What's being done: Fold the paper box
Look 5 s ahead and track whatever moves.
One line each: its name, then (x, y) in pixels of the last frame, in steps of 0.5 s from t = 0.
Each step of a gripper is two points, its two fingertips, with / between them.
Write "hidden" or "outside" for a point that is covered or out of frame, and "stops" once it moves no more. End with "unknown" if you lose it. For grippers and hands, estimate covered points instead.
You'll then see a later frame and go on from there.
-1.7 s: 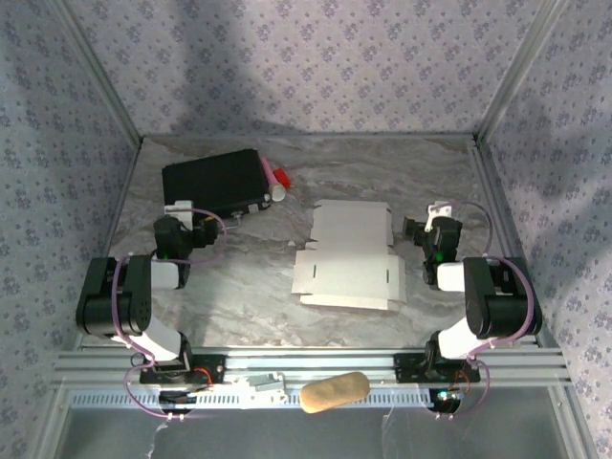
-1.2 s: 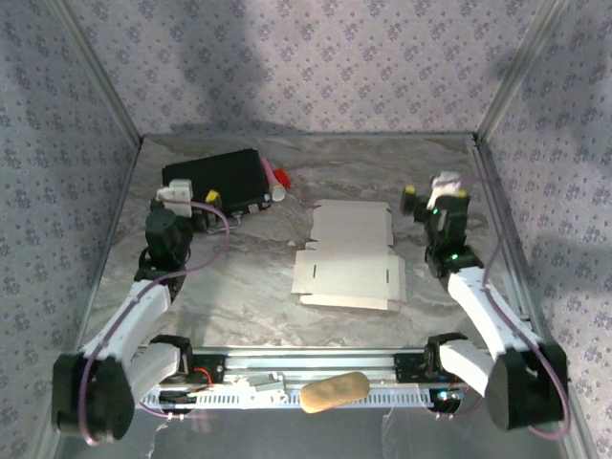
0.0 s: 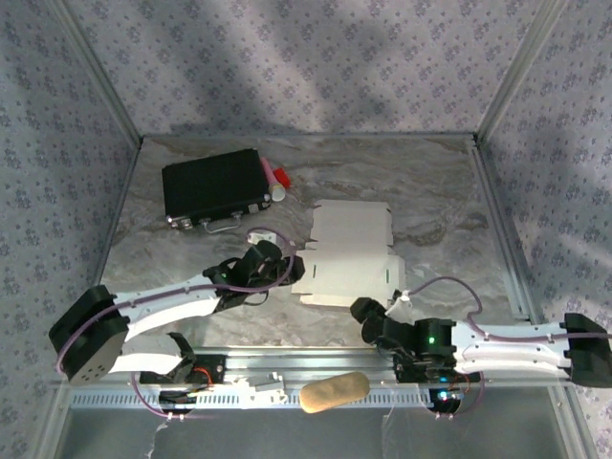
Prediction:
white cardboard box: (349, 256) (349, 256) (345, 246) (349, 233) (345, 228) (341, 222) (341, 222) (341, 222) (339, 218) (338, 214) (339, 208)
robot's left gripper: (283, 267)/(300, 264) (285, 258)/(301, 254) (288, 250)/(304, 246) (295, 250)/(308, 246) (299, 241)/(314, 240) (283, 240)/(299, 239) (289, 218)/(304, 215) (298, 216)/(312, 213) (300, 215)/(313, 213) (301, 216)/(314, 213) (294, 216)/(314, 214)
robot's right gripper: (355, 306)/(368, 320) (355, 294)/(363, 311) (350, 280)/(354, 297) (365, 267)/(368, 279) (362, 255)/(362, 255) (362, 259)/(367, 272) (359, 259)/(364, 274) (362, 253)/(365, 267) (358, 248)/(360, 260) (354, 244)/(356, 252) (355, 235)/(355, 236)

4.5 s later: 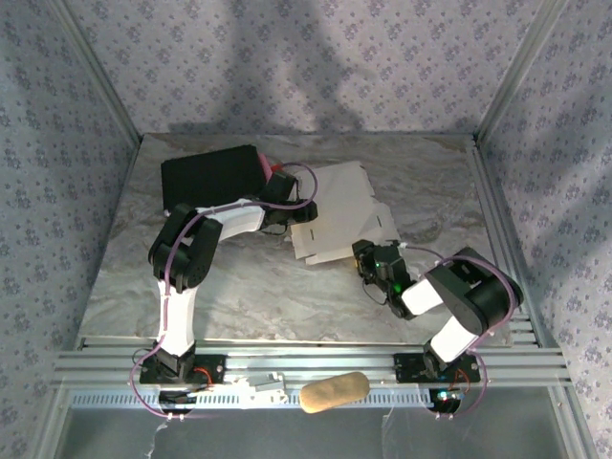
white cardboard box: (338, 214) (339, 208) (350, 201) (356, 199) (357, 203) (352, 198) (328, 211) (331, 231) (334, 251) (335, 257) (336, 258)
robot's left gripper: (301, 216)/(314, 213) (294, 215)/(314, 213) (302, 208)/(328, 225) (304, 210)/(324, 234) (325, 211)/(329, 217) (317, 199)/(317, 199) (290, 217)/(290, 217) (296, 222)/(296, 223) (300, 227)/(300, 228) stops
robot's right gripper: (354, 244)/(356, 251) (355, 235)/(355, 235) (368, 201)/(368, 202) (374, 199)/(374, 199) (374, 199)/(374, 200) (384, 163)/(393, 183) (385, 167)/(394, 186) (345, 184)/(352, 204) (336, 193)/(340, 208) (336, 200)/(338, 209) (336, 203)/(337, 210)

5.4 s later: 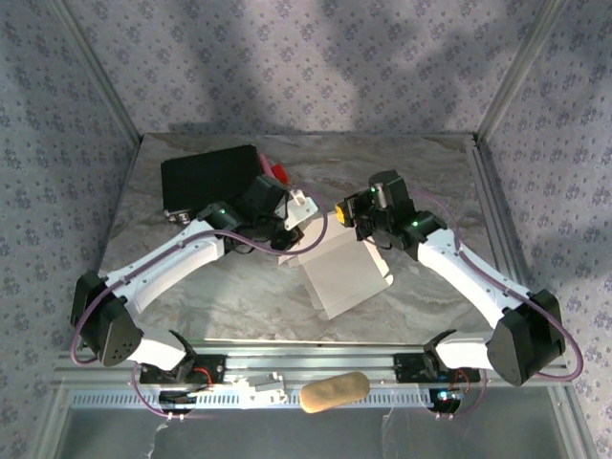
robot's left gripper: (300, 233)/(301, 233) (278, 207)/(299, 212) (298, 227)/(318, 221) (298, 232)/(318, 223) (300, 236)/(318, 227) (305, 234)/(319, 223) (296, 236)/(313, 223) (305, 237)/(321, 224) (312, 233)/(323, 222) (310, 229)/(313, 224) (302, 227)/(302, 227)
robot's right gripper: (337, 210)/(337, 210) (340, 215)/(340, 215) (340, 215)/(340, 215) (340, 216)/(341, 216) (339, 215)/(339, 215) (340, 218)/(340, 218) (340, 217)/(340, 217) (340, 216)/(340, 216) (343, 215)/(343, 215) (342, 216)/(343, 217) (335, 211)/(336, 223)

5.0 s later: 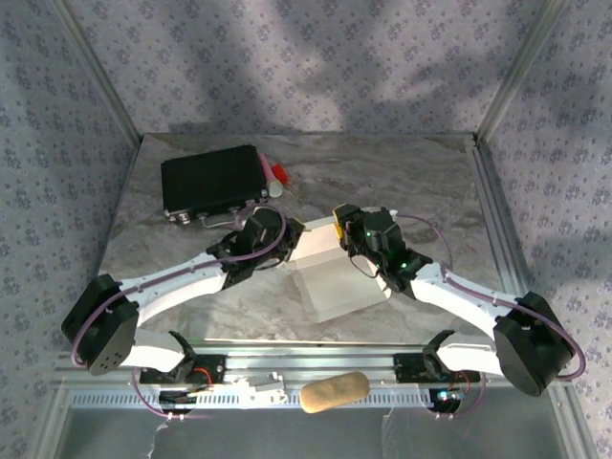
white cardboard box: (337, 263) (335, 262) (334, 261) (332, 258) (330, 254) (330, 251) (330, 249) (332, 247) stops
robot's left gripper: (302, 227)/(302, 227) (296, 226)/(296, 226) (296, 226)/(296, 226) (295, 225)/(295, 225) (252, 224)/(257, 215) (270, 251)/(271, 250) (284, 243)/(284, 242) (287, 241)/(288, 239) (287, 246)/(290, 241) (280, 241)/(281, 236) (285, 236)/(285, 230)
robot's right gripper: (336, 210)/(337, 223) (326, 215)/(327, 227) (329, 213)/(329, 221) (326, 213)/(326, 213) (337, 208)/(337, 208) (344, 204)/(344, 205) (348, 202)/(348, 203) (350, 199)/(350, 200) (352, 198)/(352, 198) stops

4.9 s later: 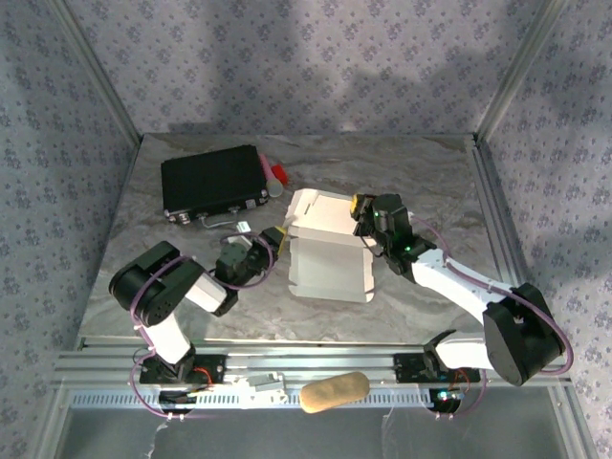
white cardboard box: (332, 244) (335, 241) (337, 242) (338, 244) (340, 245) (340, 245) (340, 246) (344, 249) (347, 250) stops
robot's left gripper: (284, 236)/(285, 230) (290, 234)/(291, 228) (298, 237)/(299, 230) (291, 249)/(294, 238) (258, 238)/(264, 228) (251, 250)/(257, 246) (263, 254)/(270, 252) (275, 250)/(282, 249) (289, 251)/(296, 253) (297, 250)/(306, 254) (303, 247)/(313, 251)
robot's right gripper: (355, 199)/(355, 199) (358, 195)/(358, 196) (358, 194)/(358, 194) (355, 197)/(355, 197) (342, 198)/(342, 198) (333, 202)/(333, 202) (332, 207)/(332, 207) (338, 211)/(338, 211) stops

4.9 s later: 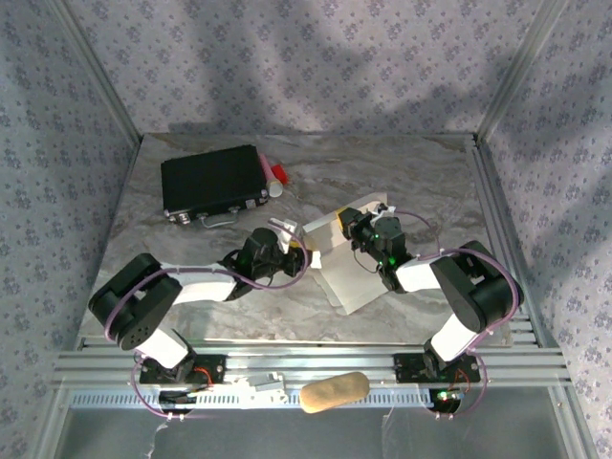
white cardboard box: (349, 251) (349, 253) (350, 256) (349, 258) (347, 258) (347, 258) (348, 259) (349, 260) (349, 262) (352, 268) (357, 275)
robot's left gripper: (302, 248)/(312, 252) (302, 247)/(314, 251) (304, 249)/(316, 253) (304, 249)/(314, 252) (305, 248)/(308, 248) (306, 247)/(307, 247) (307, 242)/(307, 242) (306, 242)/(306, 242) (301, 244)/(312, 244) (301, 237)/(321, 238) (311, 251)/(332, 262)
robot's right gripper: (338, 211)/(338, 212) (339, 213)/(339, 213) (341, 218)/(341, 218) (340, 219)/(340, 219) (340, 219)/(340, 219) (340, 219)/(340, 219) (343, 219)/(343, 219) (344, 219)/(344, 219) (341, 222)/(341, 222) (340, 224)/(340, 224) (342, 231)/(342, 231)

